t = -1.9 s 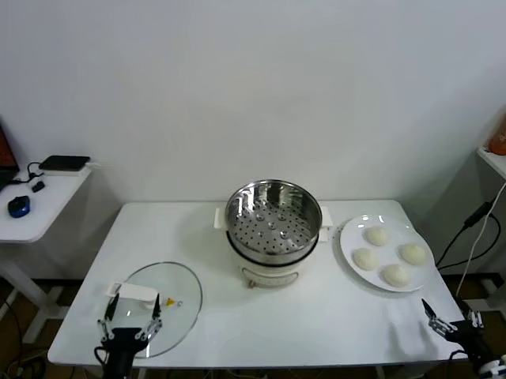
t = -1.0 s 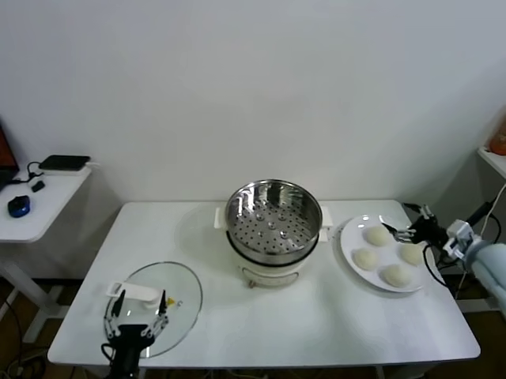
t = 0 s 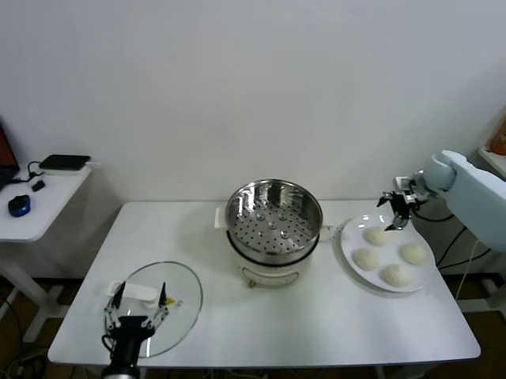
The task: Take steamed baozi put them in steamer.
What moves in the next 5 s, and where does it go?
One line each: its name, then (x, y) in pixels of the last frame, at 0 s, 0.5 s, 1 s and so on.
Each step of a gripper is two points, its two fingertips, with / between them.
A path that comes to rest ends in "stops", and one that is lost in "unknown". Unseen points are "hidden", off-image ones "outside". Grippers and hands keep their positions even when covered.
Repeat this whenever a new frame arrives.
white baozi: (377, 235) (377, 235) (377, 235) (377, 235) (377, 235) (377, 235) (377, 235) (374, 226) (370, 216) (358, 201) (330, 179)
robot's right gripper: (382, 205)/(389, 230) (383, 210)/(392, 234) (379, 217)/(387, 240) (377, 219)/(384, 243) (378, 222)/(384, 246) (377, 224)/(383, 247) (378, 227)/(383, 247) (377, 224)/(382, 243) (372, 211)/(379, 229) (358, 186)/(368, 204) (323, 165)/(336, 182)

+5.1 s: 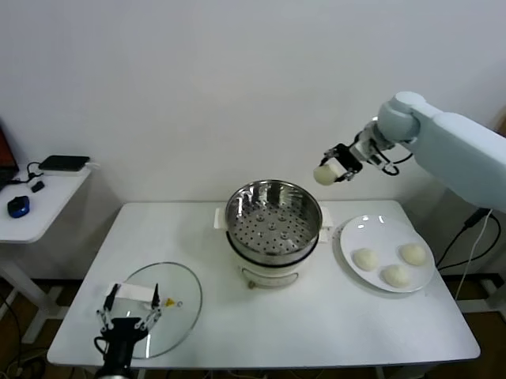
white baozi: (325, 174) (284, 183) (270, 196) (271, 200) (273, 204) stops
robot's right gripper: (314, 163)/(328, 180) (275, 176)/(291, 190) (265, 188)/(282, 200) (266, 193)/(283, 203) (268, 197)/(285, 207) (266, 195)/(289, 208) (273, 187)/(296, 202) (309, 166)/(327, 190) (374, 183)/(385, 210) (384, 218)/(393, 244) (370, 234)/(380, 259)

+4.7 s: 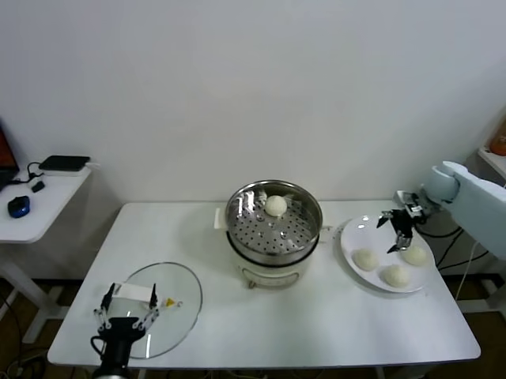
white baozi: (365, 258) (365, 258) (365, 258) (365, 258) (364, 258) (364, 257) (367, 235) (354, 194) (320, 201) (286, 208) (251, 215)
robot's right gripper: (378, 228)/(387, 253) (368, 237)/(377, 262) (365, 242)/(374, 266) (364, 245)/(373, 269) (363, 247)/(372, 269) (364, 247)/(371, 265) (365, 225)/(372, 244) (352, 183)/(358, 203) (309, 172)/(314, 192) (265, 191)/(272, 210) (250, 206)/(257, 224)

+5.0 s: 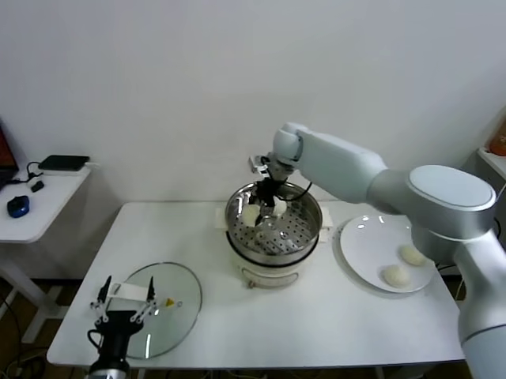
robot's right gripper: (250, 206)/(257, 224) (249, 210)/(255, 228) (248, 209)/(257, 232) (252, 206)/(262, 229) (284, 188)/(296, 213) (346, 186)/(358, 212) (388, 225)/(400, 252) (399, 250)/(413, 276) (398, 260)/(412, 286) (393, 262)/(406, 287) (390, 263)/(402, 286)

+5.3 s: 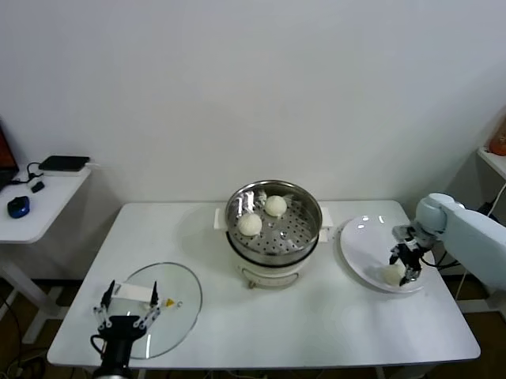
white baozi: (395, 274) (388, 250) (364, 210) (320, 190) (286, 218) (278, 241) (275, 247) stops
robot's left gripper: (113, 278)/(154, 279) (114, 277)/(155, 278) (114, 279)/(155, 280) (112, 278)/(153, 279) (110, 275)/(151, 276) (111, 279)/(152, 279) (111, 280)/(152, 280) (112, 278)/(153, 279) (112, 277)/(153, 278) (114, 272)/(155, 273) (116, 267)/(157, 268)
robot's right gripper: (391, 265)/(401, 285) (389, 252)/(400, 271) (359, 203)/(376, 220) (309, 179)/(332, 191) (274, 214)/(298, 220) (268, 239)/(291, 243) (265, 246)/(288, 249) (261, 243)/(291, 246) (264, 230)/(295, 233) (291, 193)/(322, 202) (362, 176)/(386, 199)

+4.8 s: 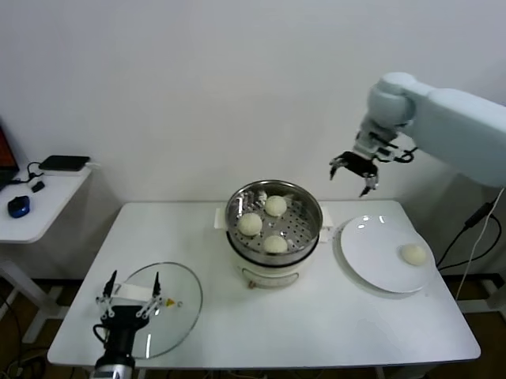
white baozi: (414, 253) (414, 253) (414, 253) (413, 253) (413, 253) (412, 253) (412, 253) (411, 251) (407, 241) (385, 207) (350, 176)
robot's left gripper: (114, 269)/(155, 270) (118, 264)/(159, 266) (117, 263)/(158, 264) (113, 261)/(155, 263) (114, 257)/(155, 260) (115, 257)/(156, 260) (115, 257)/(156, 260) (115, 258)/(156, 261) (113, 260)/(155, 263) (112, 264)/(153, 266) (116, 262)/(157, 265)
robot's right gripper: (330, 179)/(358, 197) (397, 185)/(414, 211) (424, 213)/(436, 239) (425, 233)/(433, 258) (417, 238)/(425, 263) (415, 240)/(421, 264) (412, 242)/(418, 266) (413, 244)/(417, 264) (409, 235)/(414, 254) (386, 203)/(390, 220) (353, 166)/(357, 184)

